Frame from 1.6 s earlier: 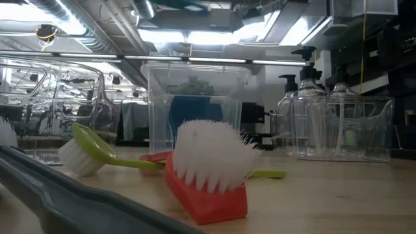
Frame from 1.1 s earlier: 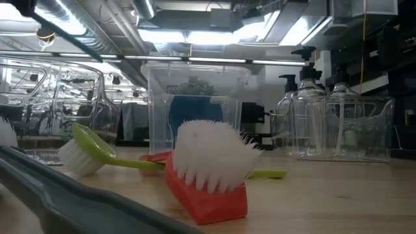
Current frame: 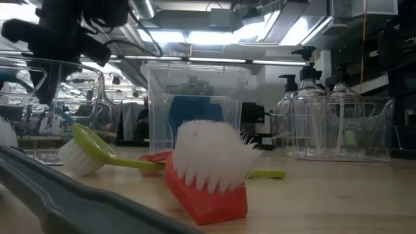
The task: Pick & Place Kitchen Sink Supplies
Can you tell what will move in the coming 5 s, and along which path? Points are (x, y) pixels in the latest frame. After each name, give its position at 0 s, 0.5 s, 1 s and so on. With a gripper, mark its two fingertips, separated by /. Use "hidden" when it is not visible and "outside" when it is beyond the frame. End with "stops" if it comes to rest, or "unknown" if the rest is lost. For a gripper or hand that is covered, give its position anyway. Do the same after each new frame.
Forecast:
blue dish brush: (31, 93) (32, 99) (32, 105) (32, 109) stops
green dish brush: (153, 161) (153, 161) (153, 161) (153, 161) (153, 161) (153, 161) (153, 161) (153, 161) (153, 161) (148, 162) (144, 163)
black robot gripper: (42, 103)/(49, 102) (48, 101)/(55, 101) (54, 99)/(61, 99) (70, 81)/(78, 74) (97, 47)/(103, 25) outside outside outside (161, 122)/(192, 118) (165, 136)/(192, 131) (169, 151)/(191, 145)

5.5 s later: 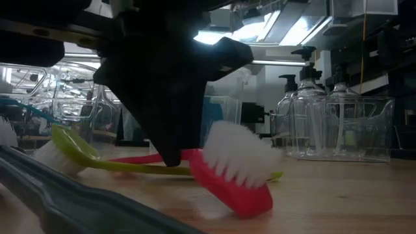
red dish brush: (213, 167) (215, 87) (180, 35) (120, 0) (117, 1) (107, 19) (91, 51) (79, 65) (70, 69) (62, 88) (58, 99)
clear plastic caddy with handle: (49, 109) (49, 109) (49, 109) (49, 109) (49, 109) (49, 109) (49, 109) (49, 109) (49, 109) (42, 109) (38, 109)
black robot gripper: (172, 165)/(191, 158) (192, 92)/(204, 87) outside outside outside (126, 14)/(131, 12) (111, 47)/(115, 44) (100, 61)/(104, 58) (88, 65)/(93, 62) (77, 87)/(82, 84) (73, 99)/(78, 96)

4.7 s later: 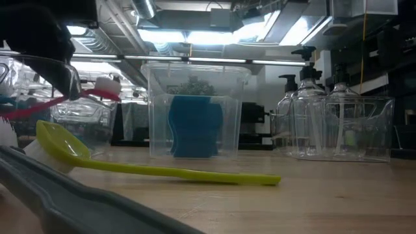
red dish brush: (58, 99) (58, 98) (64, 115) stops
gray dish brush: (62, 192) (62, 192) (62, 192) (62, 192) (62, 192) (62, 192) (62, 192) (62, 192) (62, 192) (79, 190) (104, 187)
black robot gripper: (72, 100)/(78, 97) (73, 99)/(78, 95) (75, 97)/(78, 89) (99, 57)/(94, 42) (127, 18)/(100, 12) (78, 16)/(92, 14) (29, 14)/(83, 16) (0, 58)/(63, 53) (0, 142)/(37, 123) (0, 173)/(53, 148) (4, 179)/(98, 151)

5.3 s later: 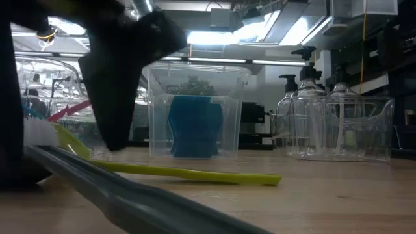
gray dish brush: (104, 187) (104, 187) (116, 183) (120, 112) hidden hidden (51, 14) (32, 43) (17, 74) (25, 84) (25, 92)
black robot gripper: (10, 179)/(116, 150) (22, 217)/(101, 187) (32, 207)/(71, 191) (21, 132)/(53, 130) outside outside outside outside (0, 61)/(0, 60) (0, 73)/(0, 71) (0, 82)/(0, 79)

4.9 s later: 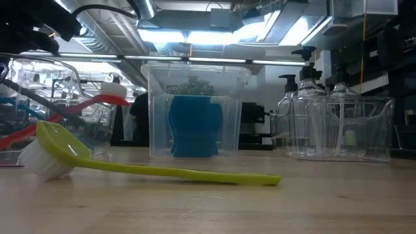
gray dish brush: (25, 92) (23, 100) (20, 112) (21, 122) stops
black robot gripper: (0, 82)/(0, 79) (0, 92)/(2, 89) (0, 106)/(6, 103) (0, 105)/(5, 101) (0, 95)/(13, 92) outside outside outside outside outside (179, 63)/(189, 57)

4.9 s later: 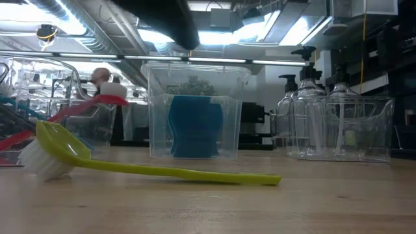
green dish brush: (133, 164) (133, 164) (133, 164) (127, 167) (149, 154) (185, 127) (185, 127) (169, 115) (120, 201) (140, 177) (192, 129)
black robot gripper: (189, 49)/(196, 44) (137, 115)/(162, 110) (112, 171)/(137, 156) (101, 184)/(116, 175) (124, 171)/(135, 165) (163, 145)/(170, 140) (131, 154)/(150, 151) (0, 142)/(34, 146) (0, 201)/(0, 196) (55, 185)/(73, 181) (158, 144)/(163, 138)

